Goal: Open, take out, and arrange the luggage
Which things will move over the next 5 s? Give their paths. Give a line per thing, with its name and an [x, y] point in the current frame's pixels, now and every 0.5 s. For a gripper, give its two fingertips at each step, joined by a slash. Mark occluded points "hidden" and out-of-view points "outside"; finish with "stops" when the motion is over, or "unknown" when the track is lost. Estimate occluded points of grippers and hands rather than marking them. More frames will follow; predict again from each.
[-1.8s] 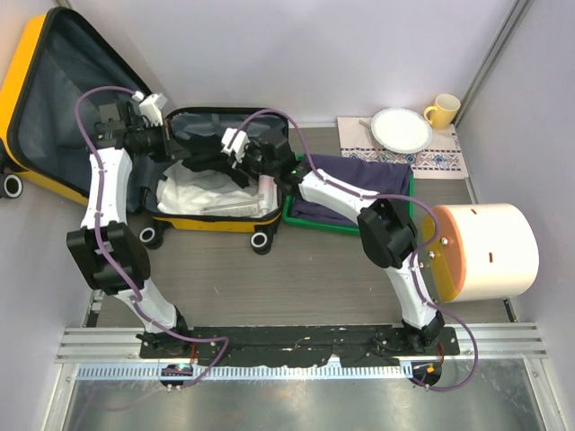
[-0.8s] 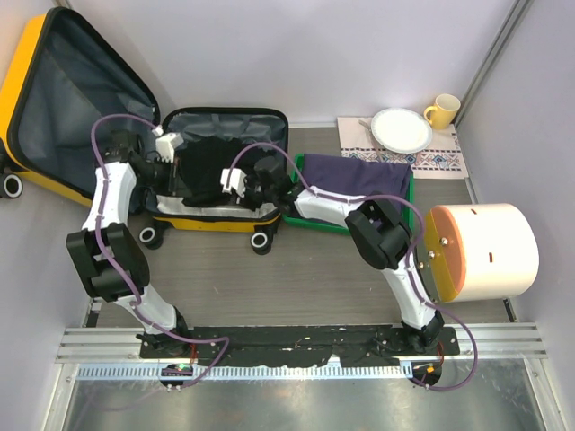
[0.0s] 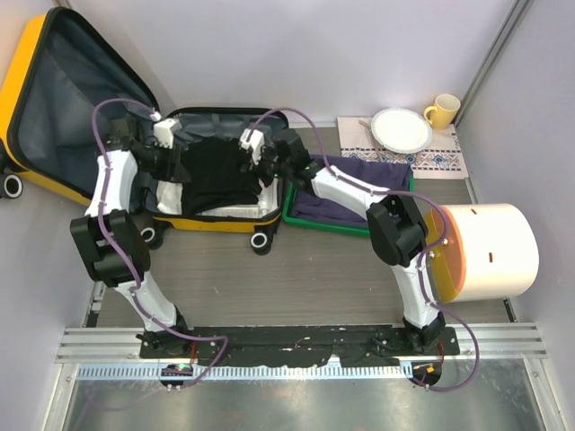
black garment: [220, 175] [221, 175] [222, 175] [223, 174] [221, 173] [220, 172] [217, 169] [216, 157] [239, 166] [281, 179] [326, 182]
robot's left gripper: [182, 177]/[192, 179] [206, 187]/[211, 189] [202, 168]/[202, 168] [204, 195]/[216, 204] [211, 205]/[214, 208] [211, 183]/[211, 183] [206, 179]/[206, 179] [208, 155]/[208, 155] [267, 172]/[267, 172] [326, 173]/[326, 173] [377, 183]/[378, 183]
robot's right gripper: [241, 184]/[249, 168] [249, 167]/[259, 153] [249, 167]/[259, 153] [249, 167]/[259, 153] [249, 175]/[258, 160] [243, 198]/[249, 175] [229, 196]/[233, 180] [232, 149]/[233, 148] [267, 140]/[268, 139] [318, 145]/[318, 144] [364, 153]/[364, 152]

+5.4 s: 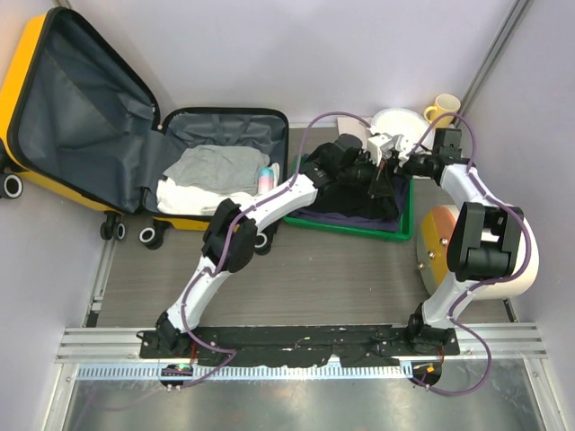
robot's left gripper: [395, 194]/[395, 194] [356, 200]/[367, 211] [288, 172]/[301, 184] [258, 172]/[272, 177] [228, 167]/[243, 171] [243, 172]/[257, 180] [245, 178]/[252, 185] [228, 172]/[229, 172] [241, 175]/[254, 184] [241, 178]/[246, 182] [222, 169]/[222, 169]
robot's right gripper: [380, 166]/[380, 165] [379, 170]/[385, 146] [388, 163]/[389, 134] [396, 161]/[397, 132] [342, 167]/[356, 152] [352, 186]/[367, 180] [327, 152]/[341, 148] [300, 151]/[313, 147] [292, 152]/[306, 149] [289, 148]/[303, 144] [254, 152]/[270, 153]

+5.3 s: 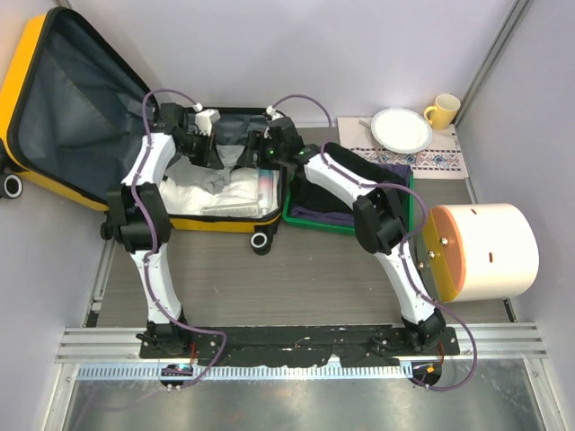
gray garment: [209, 169] [210, 167] [215, 165] [244, 166] [300, 176] [345, 188] [352, 187] stops
robot's left gripper: [222, 167]/[222, 167] [218, 167]/[218, 167] [221, 165]/[221, 165] [268, 162]/[268, 162] [340, 179]/[340, 179] [395, 197]/[395, 198] [388, 200]/[397, 209] [255, 147]/[268, 155] [247, 186]/[260, 188] [237, 176]/[251, 178] [161, 175]/[182, 177]
robot's right gripper: [240, 162]/[257, 163] [238, 157]/[258, 161] [247, 154]/[247, 154] [279, 116]/[280, 116] [346, 136]/[346, 136] [404, 156]/[405, 156] [407, 153]/[422, 152] [371, 137]/[392, 132] [315, 152]/[332, 147] [314, 152]/[330, 148] [310, 149]/[326, 145]

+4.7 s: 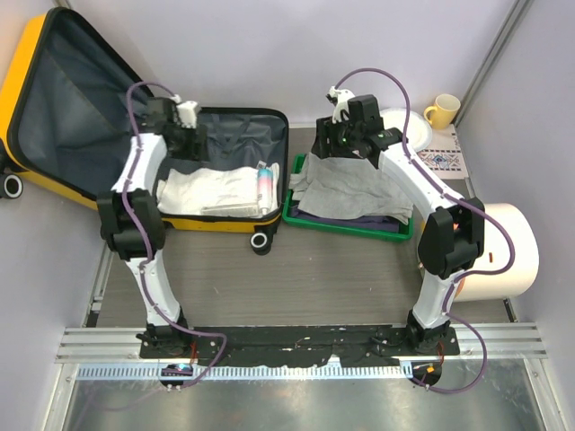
white towel: [217, 191] [217, 191] [216, 189] [216, 183] [231, 172] [273, 184] [278, 186] [279, 186] [282, 185] [283, 182] [283, 181]
robot's left gripper: [193, 158]/[211, 160] [156, 189]/[178, 191] [161, 203]/[183, 203] [180, 195]/[181, 195] [221, 144]/[221, 144] [303, 182]/[304, 182] [312, 189]/[312, 189] [314, 188]/[315, 189] [306, 183]/[321, 195] [246, 158]/[268, 159] [243, 148]/[261, 153]
robot's right gripper: [313, 151]/[329, 146] [308, 152]/[323, 148] [306, 151]/[322, 147] [306, 151]/[321, 147] [304, 150]/[321, 148] [322, 155]/[337, 160] [317, 160]/[330, 170] [319, 157]/[335, 169] [325, 176]/[326, 176] stops

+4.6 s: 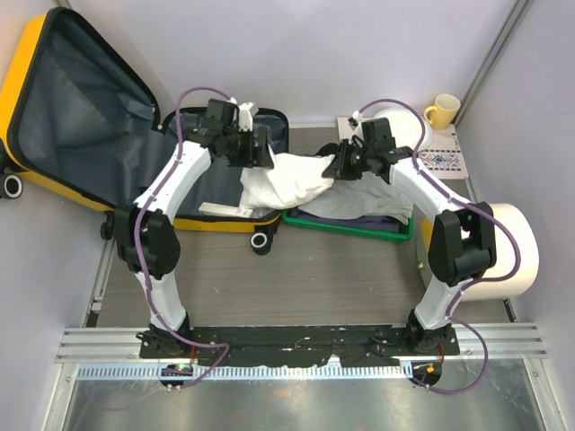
white towel: [283, 181] [283, 181] [284, 184] [284, 183] [291, 183] [295, 188] [291, 189] [291, 190] [291, 191] [291, 191] [298, 187]
robot's left gripper: [252, 165]/[272, 164] [244, 127]/[263, 135] [253, 174]/[270, 181] [259, 171]/[261, 173] [288, 163]/[289, 164] [321, 163]/[324, 174] [281, 151]/[288, 167] [296, 156]/[301, 170] [306, 161]/[307, 175] [313, 172]/[313, 173] [324, 150]/[327, 164]
robot's right gripper: [325, 176]/[326, 176] [324, 177]/[325, 176] [325, 177]/[325, 177] [325, 178]/[325, 177] [325, 179]/[326, 179] [329, 180]/[334, 180] [325, 174]/[338, 177] [315, 175]/[328, 179] [316, 176]/[329, 178] [316, 176]/[329, 178] [323, 176]/[324, 176]

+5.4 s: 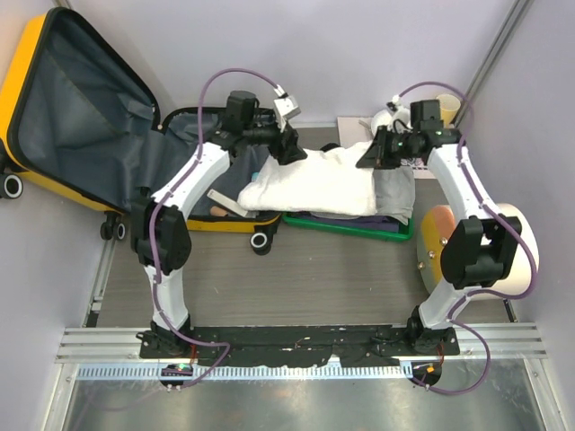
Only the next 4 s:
black garment: [347, 182] [347, 182] [347, 182] [347, 182] [347, 182] [354, 184] [375, 186] [400, 183] [418, 181]
gray garment: [357, 187] [360, 187] [362, 187] [363, 187] [363, 187] [370, 188] hidden hidden hidden
white towel: [314, 182] [344, 190] [357, 189] [361, 191] [362, 192] [365, 195] [383, 200] [411, 195] [431, 193]
purple garment: [350, 192] [350, 192] [350, 192] [350, 192] [350, 192] [359, 194] [381, 197] [406, 196] [424, 194]
green tray: [349, 197] [349, 197] [349, 197] [349, 197] [349, 197] [357, 198] [378, 201] [404, 199] [422, 198]
robot's left gripper: [300, 138]/[309, 156] [285, 156]/[297, 174] [279, 162]/[291, 179] [306, 170]/[314, 190] [280, 156]/[293, 171] [276, 159]/[289, 174] [275, 159]/[289, 175] [275, 159]/[288, 175] [269, 159]/[283, 174]
robot's right gripper: [358, 166]/[360, 166] [404, 183]/[406, 183] [416, 162]/[418, 163] [402, 171]/[427, 171] [345, 198]/[364, 185] [355, 214]/[368, 197] [393, 215]/[406, 201] [418, 212]/[437, 201] [435, 212]/[457, 202]

